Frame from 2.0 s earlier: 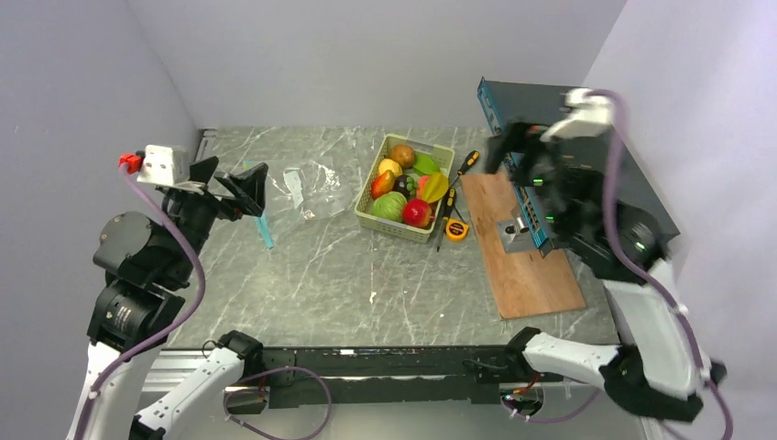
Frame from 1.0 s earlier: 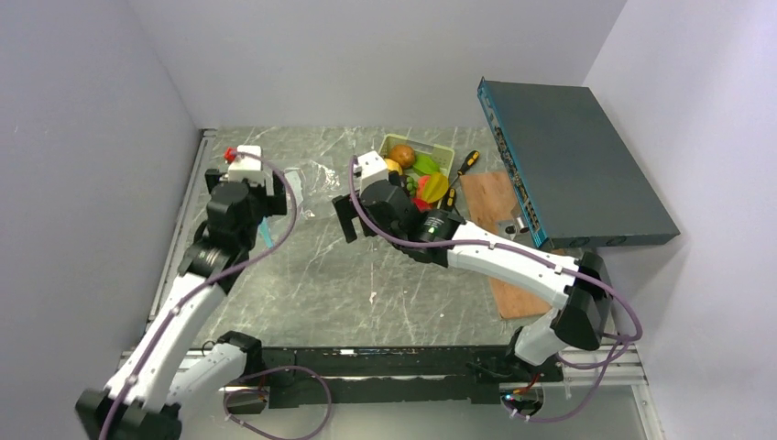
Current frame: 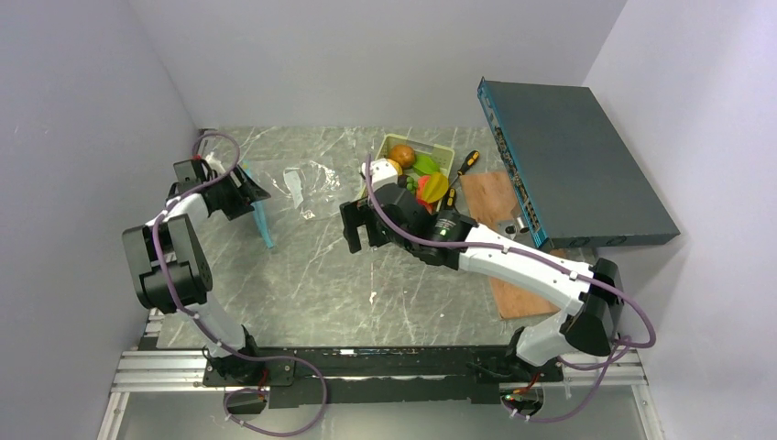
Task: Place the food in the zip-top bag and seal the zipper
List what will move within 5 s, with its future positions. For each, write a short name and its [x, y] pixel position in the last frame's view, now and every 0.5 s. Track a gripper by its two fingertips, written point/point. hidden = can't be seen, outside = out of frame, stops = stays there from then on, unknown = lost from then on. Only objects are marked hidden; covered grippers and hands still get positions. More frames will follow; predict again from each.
clear zip-top bag with blue zipper: [299, 199] [299, 199] [295, 193] [300, 200] [298, 203] [295, 203] [296, 203] [305, 197] [308, 194] [306, 194] [283, 196]
robot's left gripper: [254, 207]/[269, 195] [265, 204]/[265, 204] [273, 183]/[273, 183] [296, 187]/[296, 187] [304, 189]/[304, 189] [310, 194]/[310, 194] [297, 195]/[314, 192] [257, 181]/[288, 180] [263, 191]/[284, 188] [280, 191]/[285, 191] [247, 187]/[247, 187]
robot's right gripper: [346, 232]/[381, 217] [346, 235]/[380, 218] [334, 239]/[367, 222] [308, 212]/[340, 201] [299, 205]/[320, 196] [301, 211]/[317, 203] [308, 210]/[309, 210] [317, 200]/[318, 200] [319, 191]/[319, 191] [316, 192]/[316, 192] [291, 190]/[291, 190]

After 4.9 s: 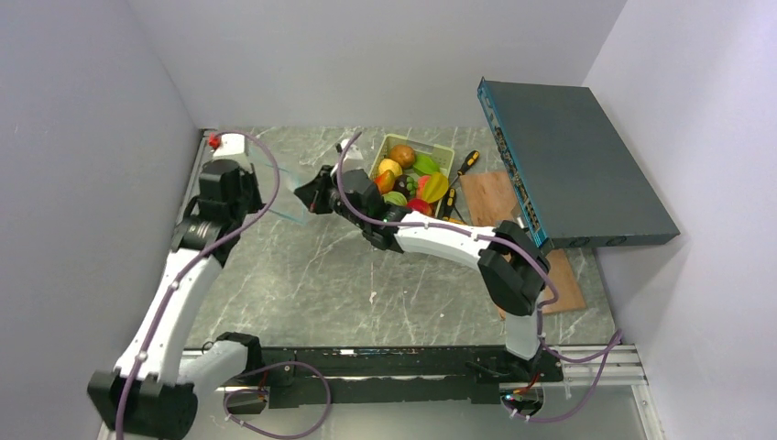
clear zip-top bag with blue zipper: [287, 194] [250, 207] [261, 201] [261, 208] [267, 210] [272, 212] [271, 207] [271, 204] [267, 200] [264, 199] [253, 198]
robot's left gripper: [254, 189]/[254, 189] [214, 185]/[222, 184] [229, 191]/[259, 187] [236, 182]/[267, 179] [257, 182]/[286, 183] [261, 173]/[290, 175] [267, 175]/[281, 176] [264, 178]/[284, 181] [255, 177]/[283, 181] [260, 181]/[275, 182] [253, 183]/[253, 183]
robot's right gripper: [296, 191]/[296, 191] [263, 209]/[263, 209] [281, 208]/[282, 208] [275, 210]/[275, 210] [281, 203]/[281, 203] [281, 207]/[282, 207] [286, 205]/[287, 205] [288, 203]/[288, 203] [288, 200]/[289, 200] [288, 197]/[288, 197] [281, 201]/[281, 200]

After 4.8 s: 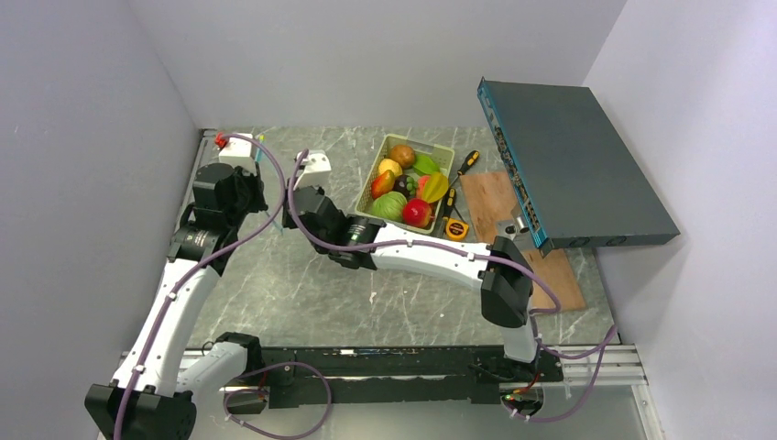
clear zip-top bag with blue zipper: [253, 198] hidden hidden [263, 219] [265, 218] [268, 218] [272, 218] [273, 218] [274, 218] [274, 218] [275, 211]
red-orange mango: [382, 184] hidden hidden [382, 184] [382, 184] [382, 184] [382, 186] [381, 186] [382, 178] [379, 165] [327, 191]
robot's left gripper: [257, 183]/[262, 183] [228, 187]/[228, 187] [230, 189]/[230, 189] [287, 205]/[287, 205] [287, 201]/[287, 201] [291, 201]/[291, 201] [296, 200]/[296, 200] stops
robot's right gripper: [284, 198]/[284, 198] [265, 209]/[284, 203] [329, 199]/[350, 192] [363, 214]/[384, 206] [380, 200]/[410, 195] [372, 183]/[397, 183] [383, 179]/[404, 180] [379, 179]/[398, 179] [380, 180]/[391, 179] [380, 156]/[392, 156] [328, 187]/[340, 184]

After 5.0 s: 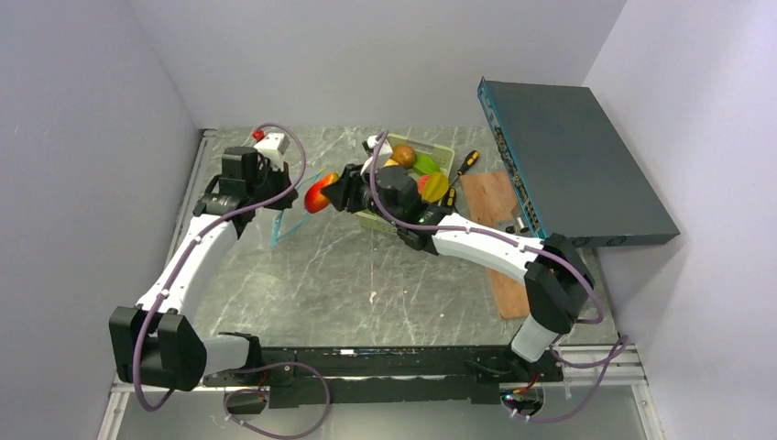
red-orange mango: [322, 193] [310, 199] [302, 204] [296, 208] [289, 212] [281, 215] [277, 216] [271, 216] [266, 217] [261, 219] [258, 220]
robot's left gripper: [298, 194]/[298, 194] [296, 189]/[296, 189] [292, 187]/[292, 187] [288, 186]/[288, 186] [279, 184]/[279, 184] [277, 182]/[277, 182] [277, 182]/[277, 182] [239, 183]/[239, 183] [273, 187]/[273, 187] stops
robot's right gripper: [325, 188]/[336, 185] [314, 193]/[325, 192] [298, 198]/[309, 197] [289, 205]/[312, 201] [294, 202]/[317, 197] [307, 187]/[318, 185] [298, 205]/[302, 204] [303, 191]/[304, 191] [294, 208]/[294, 208] [303, 210]/[311, 207] [372, 176]/[398, 174]

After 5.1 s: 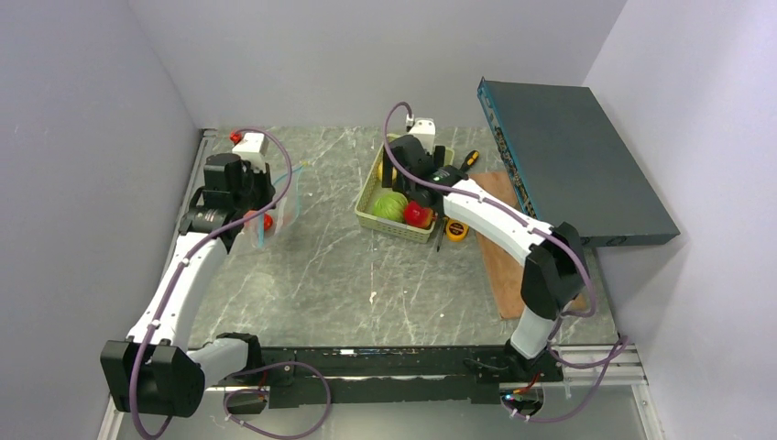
yellow star fruit: hidden hidden hidden hidden hidden hidden [399, 182] [312, 208] [295, 214] [300, 217] [300, 223]
robot's left gripper: [275, 190]/[275, 190] [277, 189]/[277, 189] [278, 189]/[278, 189] [279, 190]/[279, 190] [279, 190]/[279, 190] [279, 192]/[279, 192] [281, 192]/[281, 192] [282, 192]/[282, 192] [285, 192]/[285, 192] [286, 185]/[286, 185] [292, 187]/[292, 187]
robot's right gripper: [392, 174]/[426, 175] [417, 176]/[451, 179] [420, 178]/[452, 181] [419, 180]/[450, 184] [424, 183]/[446, 188] [421, 179]/[444, 182] [384, 174]/[408, 174] [295, 210]/[313, 209] [279, 211]/[293, 214] [284, 217]/[299, 221] [285, 203]/[303, 207]

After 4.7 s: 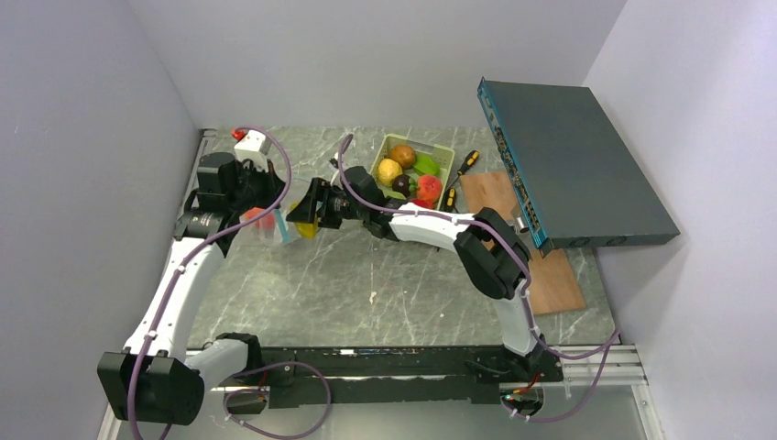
yellow star fruit: [303, 220] [298, 225] [292, 227] [284, 228] [278, 228] stops
dark purple mangosteen: [404, 186] [404, 186] hidden hidden hidden hidden hidden hidden hidden hidden [308, 203]
robot's right gripper: [289, 218]/[305, 222] [286, 201]/[307, 204] [293, 203]/[320, 203] [316, 193]/[342, 186] [387, 176]/[417, 174] [388, 182]/[418, 178] [389, 185]/[416, 180] [393, 185]/[414, 181] [395, 173]/[417, 169] [376, 173]/[398, 170] [310, 203]/[328, 192]

